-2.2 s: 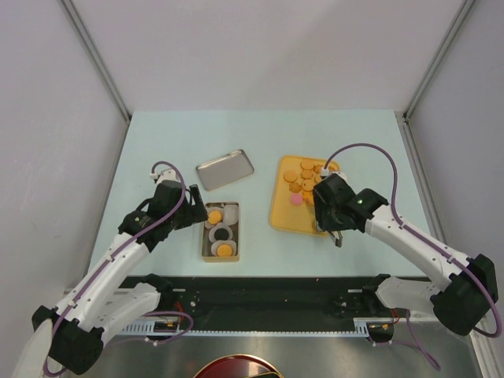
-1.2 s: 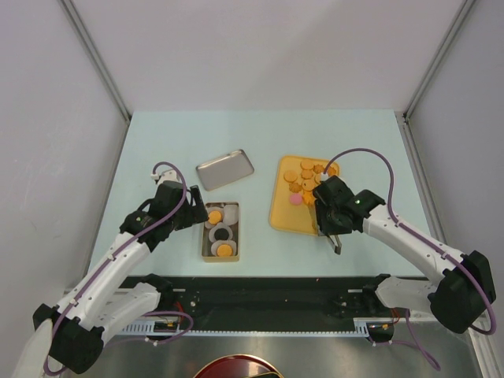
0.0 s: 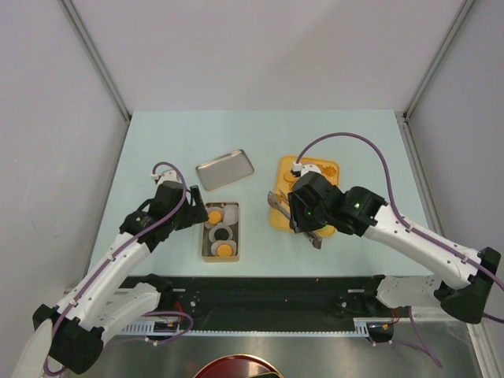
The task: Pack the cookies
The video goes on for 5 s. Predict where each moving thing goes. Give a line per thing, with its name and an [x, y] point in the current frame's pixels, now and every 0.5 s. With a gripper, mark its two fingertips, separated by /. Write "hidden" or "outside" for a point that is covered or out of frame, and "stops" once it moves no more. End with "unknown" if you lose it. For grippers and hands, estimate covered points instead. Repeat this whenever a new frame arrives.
metal tongs: [293, 217] [260, 221] [246, 219] [243, 220] [253, 215] [324, 194] [369, 181] [365, 194] stops
round orange cookie: [278, 198] [245, 206] [232, 206] [230, 209] [230, 216] stops
robot's left gripper: [179, 220]/[205, 212] [179, 219]/[205, 211] [179, 220]/[205, 212] [179, 220]/[205, 211] [179, 220]/[205, 212] [179, 220]/[205, 212] [182, 219]/[208, 211] [181, 218]/[207, 210] [183, 218]/[208, 211] [193, 179]/[218, 169] [191, 171]/[203, 165]
robot's right gripper: [292, 225]/[301, 222] [258, 227]/[266, 223] [249, 228]/[257, 224] [244, 227]/[255, 221] [244, 222]/[258, 215] [323, 199]/[328, 199] [363, 191]/[366, 193] [352, 196]/[368, 204] [346, 174]/[368, 185] [294, 193]/[316, 194] [283, 200]/[297, 197]

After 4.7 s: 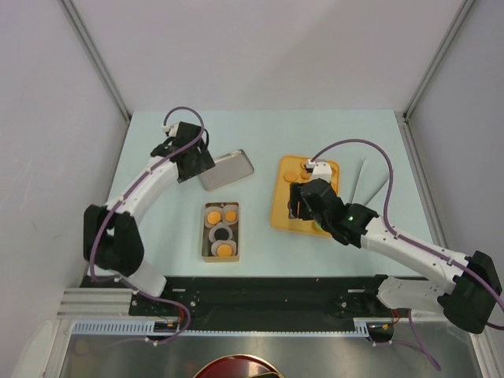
tin lid with bear print: [225, 169] [225, 169] [225, 169] [226, 169] [223, 159] [233, 152] [249, 154] [258, 161] [262, 168] [264, 168] [267, 170]
robot's left gripper: [189, 175]/[208, 166] [193, 169]/[205, 163] [199, 179]/[208, 175] [201, 180]/[204, 178] [197, 171]/[197, 171] [199, 152]/[199, 152] [221, 162]/[221, 162] [228, 168]/[228, 168] [231, 172]/[231, 172] [233, 172]/[233, 172] [222, 173]/[241, 166]
robot's right gripper: [290, 203]/[308, 202] [281, 200]/[295, 198] [283, 200]/[297, 198] [288, 201]/[303, 199] [292, 199]/[307, 197] [292, 193]/[308, 192] [289, 176]/[302, 177] [283, 163]/[294, 164] [275, 162]/[282, 164] [277, 165]/[279, 165] [284, 164]/[286, 164]

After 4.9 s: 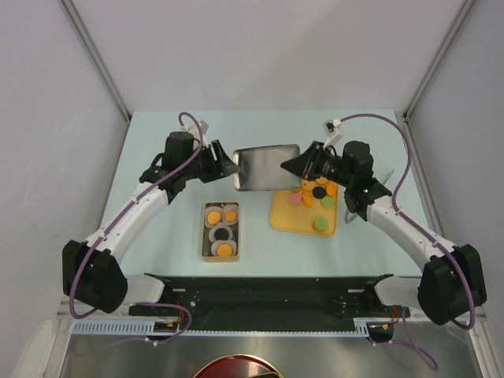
tin lid with bear print: [267, 168] [267, 175] [278, 172] [285, 178] [274, 200] [270, 198] [263, 196] [265, 193] [264, 189] [255, 179] [238, 181]
robot's left gripper: [227, 173]/[240, 169] [218, 178]/[238, 168] [216, 177]/[235, 167] [237, 179]/[249, 167] [247, 185]/[259, 174] [245, 201]/[258, 191] [253, 195]/[258, 191] [259, 190]/[259, 189] [259, 188]/[259, 188] [243, 166]/[244, 166] [237, 182]/[238, 182]
robot's right gripper: [282, 164]/[283, 164] [276, 174]/[279, 172] [287, 172]/[290, 170] [286, 184]/[288, 183] [269, 207]/[270, 206] [266, 206]/[266, 205] [259, 204]/[260, 203] [256, 210]/[259, 204] [260, 210]/[274, 195] [277, 204]/[307, 184] [291, 195]/[318, 187]

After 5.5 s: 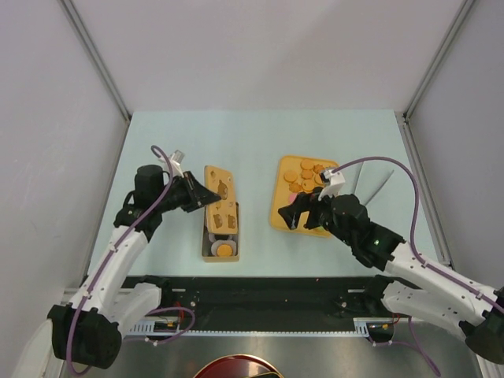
round orange cookie: hidden [230, 216] hidden hidden hidden [235, 211] [246, 206] [254, 204] stops
tin lid with bear print: [221, 200] [212, 211] [213, 211] [217, 209] [217, 209] [217, 209] [220, 207] [224, 204] [229, 206] [232, 209] [235, 210]
cookie tin with paper cups: [220, 232] [220, 232] [220, 232] [220, 232] [221, 231] [227, 228] [240, 223] [248, 220] stops
robot's left gripper: [218, 197]/[219, 197] [208, 210]/[209, 209] [212, 203]/[213, 203] [214, 206]/[214, 205] [214, 206]/[214, 206] [213, 206]/[214, 206] [215, 210]/[216, 209] [218, 201]/[218, 200] [223, 203]/[223, 202] [226, 204]/[226, 203] [228, 208]/[228, 207]
robot's right gripper: [280, 209]/[302, 204] [263, 215]/[281, 212] [251, 215]/[269, 213] [232, 221]/[249, 217] [236, 221]/[248, 219] [241, 216]/[246, 215] [261, 208]/[265, 207] [256, 208]/[274, 206] [266, 185]/[285, 184] [274, 195]/[293, 195] [273, 197]/[292, 197]

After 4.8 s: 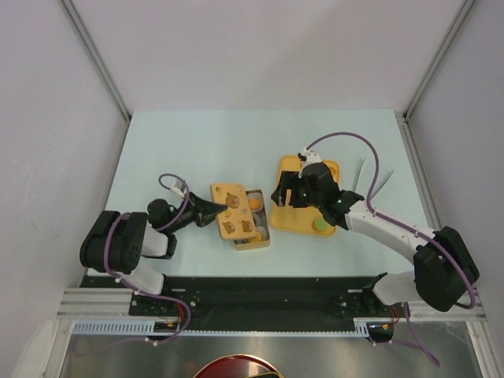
cookie tin with paper cups: [248, 220] [248, 220] [248, 220] [248, 220] [244, 220] [238, 220] stops
robot's left gripper: [227, 206]/[227, 206] [231, 207]/[232, 206] [233, 213]/[235, 211] [232, 213]/[237, 208] [229, 211]/[235, 206] [222, 211]/[231, 206] [220, 211]/[230, 205] [219, 210]/[228, 204] [211, 209]/[220, 203] [208, 211]/[216, 206] [209, 213]/[214, 209]
robot's right gripper: [273, 196]/[292, 196] [271, 200]/[290, 200] [271, 202]/[289, 202] [270, 204]/[289, 203] [269, 204]/[288, 203] stops

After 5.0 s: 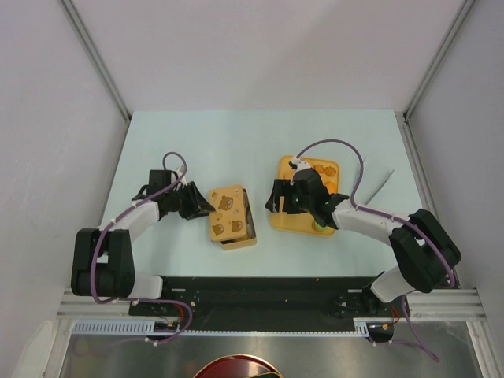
tin lid with bear print: [228, 213] [236, 212] [237, 212] [237, 212] [237, 212] [238, 214] stops
robot's left gripper: [209, 213]/[214, 209] [217, 213]/[221, 211] [219, 213]/[224, 210] [218, 214]/[224, 211] [218, 221]/[225, 218] [222, 225]/[229, 222] [223, 228]/[229, 225] [223, 230]/[229, 227] [224, 231]/[231, 228] [220, 227]/[227, 223] [219, 227]/[227, 223]
robot's right gripper: [267, 205]/[285, 205] [266, 207]/[284, 207] [265, 208]/[284, 208] [260, 210]/[279, 208] [253, 215]/[270, 215] [253, 218]/[265, 217] [253, 226]/[264, 225] [253, 227]/[266, 226] [249, 221]/[265, 220] [248, 207]/[262, 206] [242, 196]/[242, 196]

